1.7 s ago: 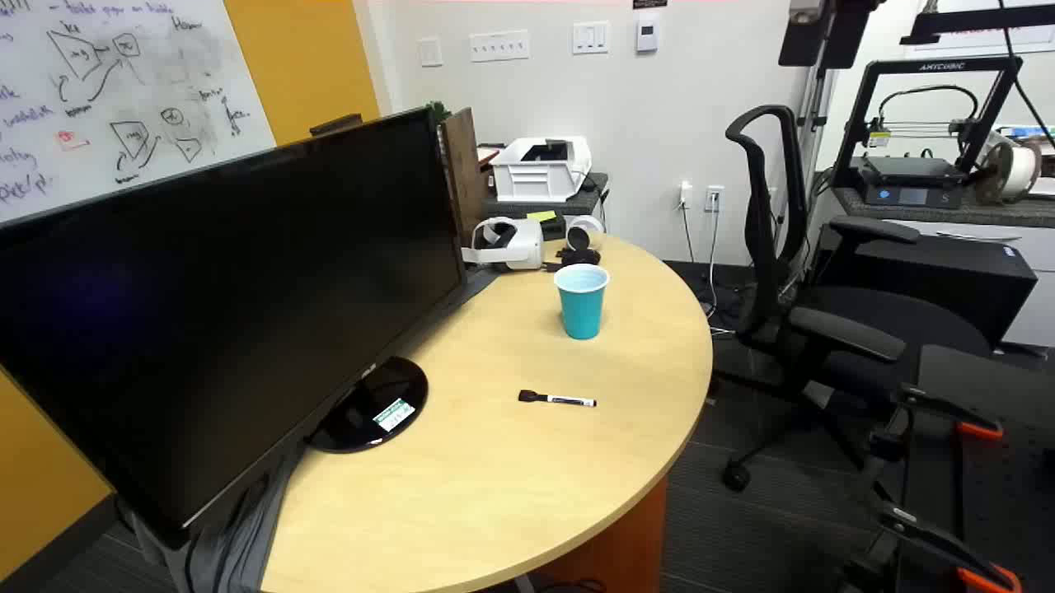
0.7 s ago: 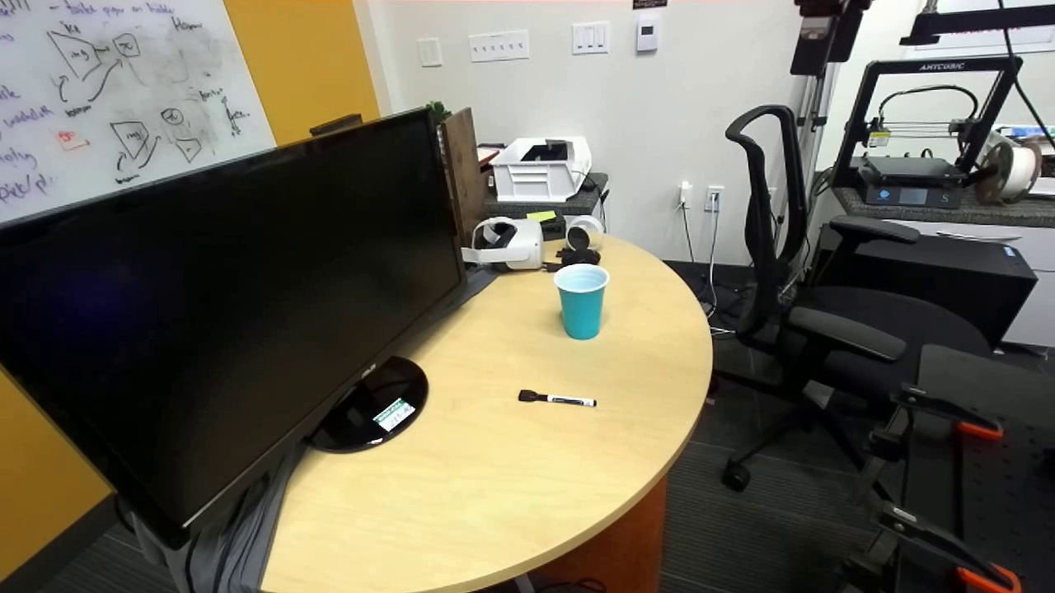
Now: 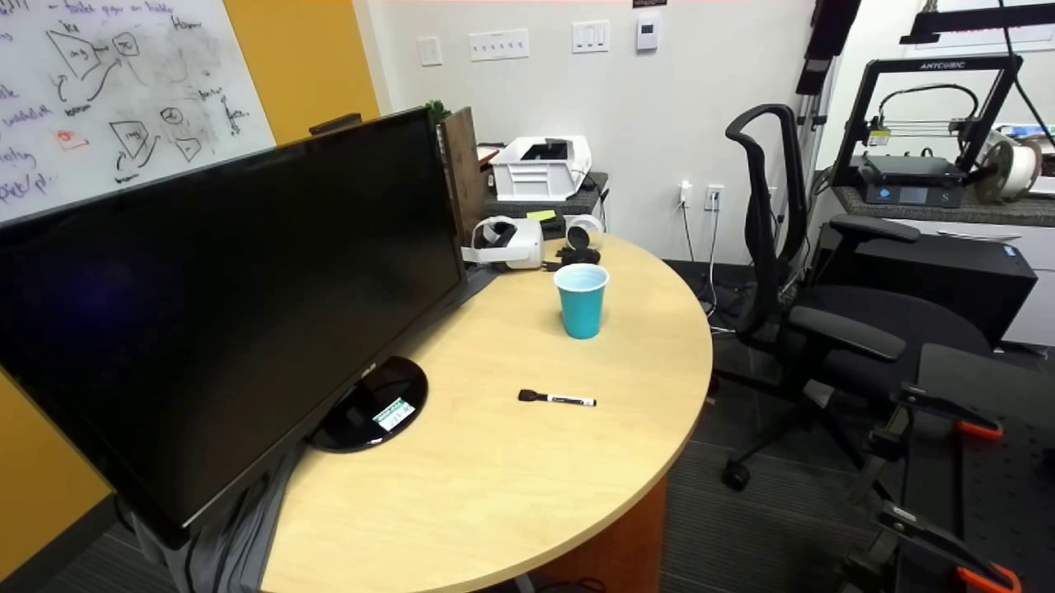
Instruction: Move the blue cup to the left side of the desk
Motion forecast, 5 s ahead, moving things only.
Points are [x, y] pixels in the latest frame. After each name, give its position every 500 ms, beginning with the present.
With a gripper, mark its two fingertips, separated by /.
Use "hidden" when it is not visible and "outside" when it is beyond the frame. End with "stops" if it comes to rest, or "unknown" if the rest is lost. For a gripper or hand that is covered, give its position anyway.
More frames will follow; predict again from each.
gripper: [810, 60]/[804, 92] [796, 74]/[793, 104] [768, 99]/[770, 129] [718, 133]/[720, 165] [675, 178]/[676, 210] [653, 205]/[653, 237] [642, 226]/[643, 257] [642, 227]/[643, 258] [636, 241]/[639, 273] [614, 249]/[622, 280] [597, 254]/[603, 283]

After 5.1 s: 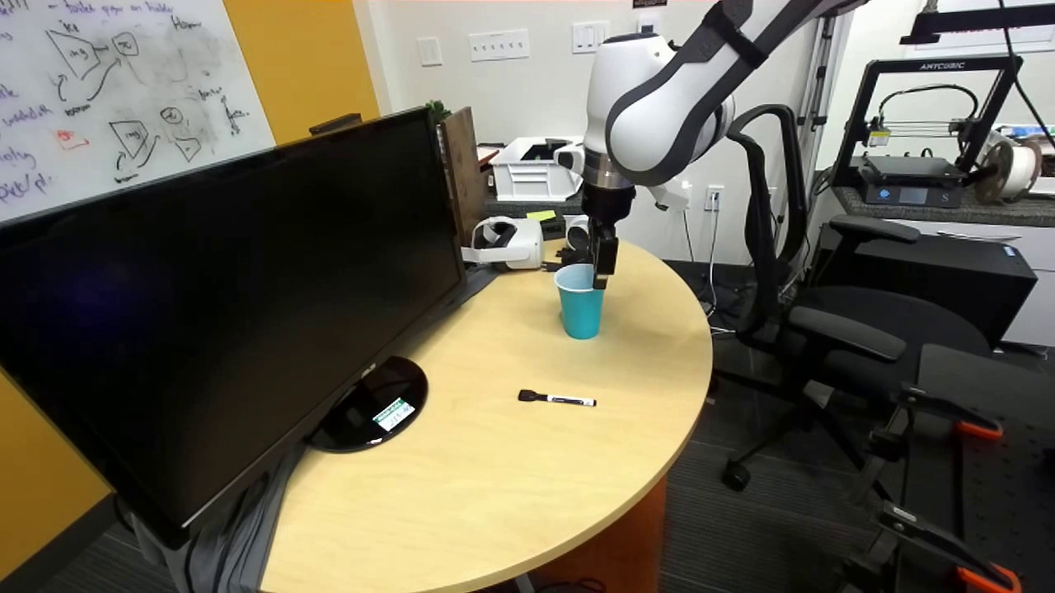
blue plastic cup: [580, 301] [580, 301] [580, 301] [574, 299] [572, 289] [558, 296] [534, 318] [497, 341] [473, 360] [454, 375] [442, 382]
gripper: [593, 257]/[599, 287] [579, 280]/[584, 310] [572, 297]/[574, 314] [570, 304]/[570, 305] [570, 293]/[570, 294] [552, 299]/[552, 300] [526, 321]/[526, 322] [488, 348]/[488, 349] [463, 373]/[463, 374] [440, 392]/[440, 393] [420, 400]/[420, 402]

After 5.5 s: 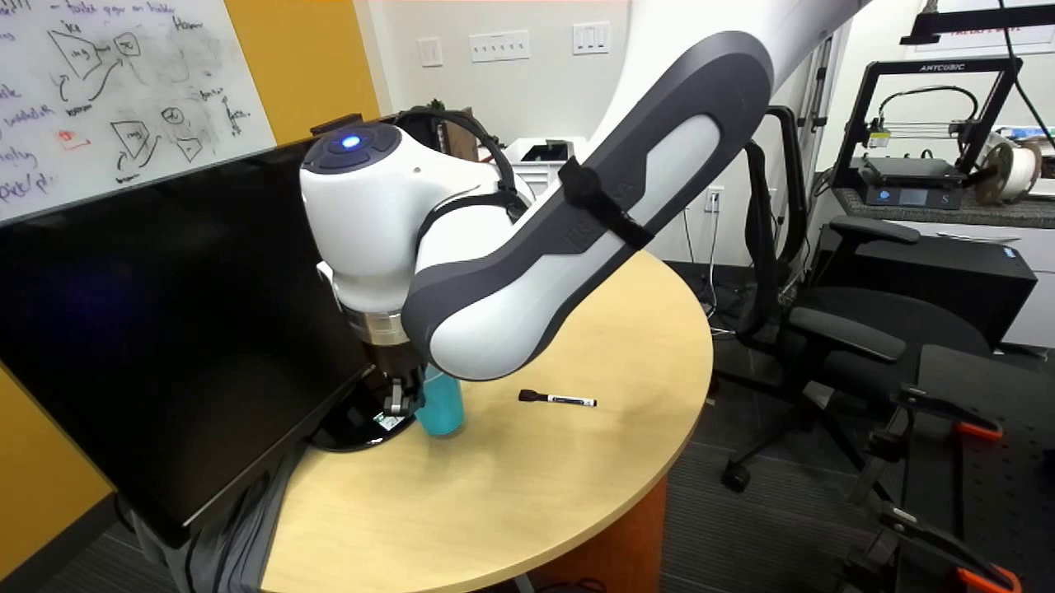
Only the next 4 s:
blue plastic cup: [430, 389] [436, 417] [448, 423] [463, 429] stops
gripper: [415, 401]/[415, 403] [420, 431]/[419, 433] [431, 437]/[431, 439] [447, 443]/[447, 445] [459, 432]/[452, 460] [458, 405]/[438, 471] [450, 368]/[422, 440] [475, 306]/[441, 372] [509, 269]/[473, 332]

